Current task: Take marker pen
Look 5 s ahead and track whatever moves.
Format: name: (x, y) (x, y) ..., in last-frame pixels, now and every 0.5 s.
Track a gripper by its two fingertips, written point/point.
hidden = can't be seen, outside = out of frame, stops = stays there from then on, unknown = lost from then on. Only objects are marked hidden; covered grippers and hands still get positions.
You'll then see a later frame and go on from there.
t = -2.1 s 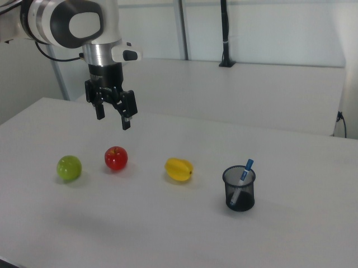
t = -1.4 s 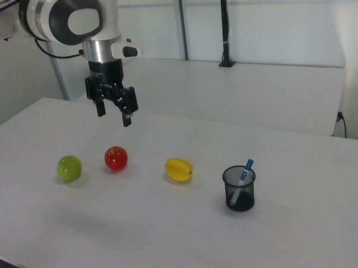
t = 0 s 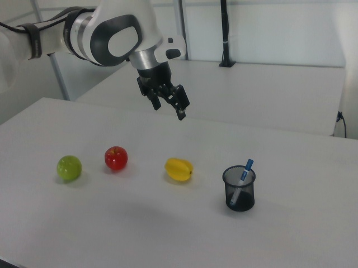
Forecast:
gripper: (182, 117)/(159, 109) (201, 119)/(179, 110) (219, 125)/(197, 116) (230, 130)/(208, 121) (241, 136)/(219, 126) (253, 155)/(233, 144) (264, 163)/(245, 152) (263, 164)/(246, 153) (260, 167)/(248, 160) (258, 166)/(251, 161) (257, 165)/(252, 162)

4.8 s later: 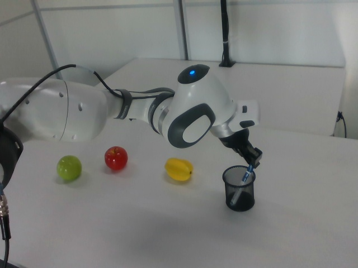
blue and white marker pen: (243, 183) (243, 182) (244, 177) (244, 159) (244, 141) (233, 128) (187, 130) (144, 134) (123, 147) (117, 160) (113, 179)
gripper: (257, 165)/(252, 162) (256, 164)/(253, 162) (257, 161)/(253, 159) (261, 142)/(258, 139) (265, 117)/(261, 114) (249, 104)/(245, 101) (198, 103)/(194, 100) (160, 114)/(156, 112) (139, 128)/(135, 126) (133, 142)/(129, 141) (128, 160)/(124, 159)

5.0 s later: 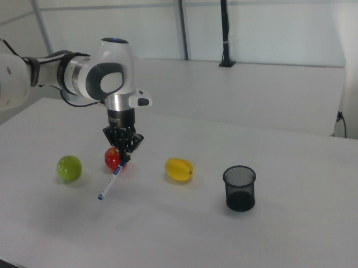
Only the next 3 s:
blue and white marker pen: (112, 179) (114, 187) (115, 193) stops
gripper: (128, 160)/(124, 159) (129, 170)/(126, 169) (131, 175)/(124, 173) (133, 176)/(123, 173) (140, 158)/(121, 152) (142, 135)/(120, 127) (133, 127)/(111, 118)

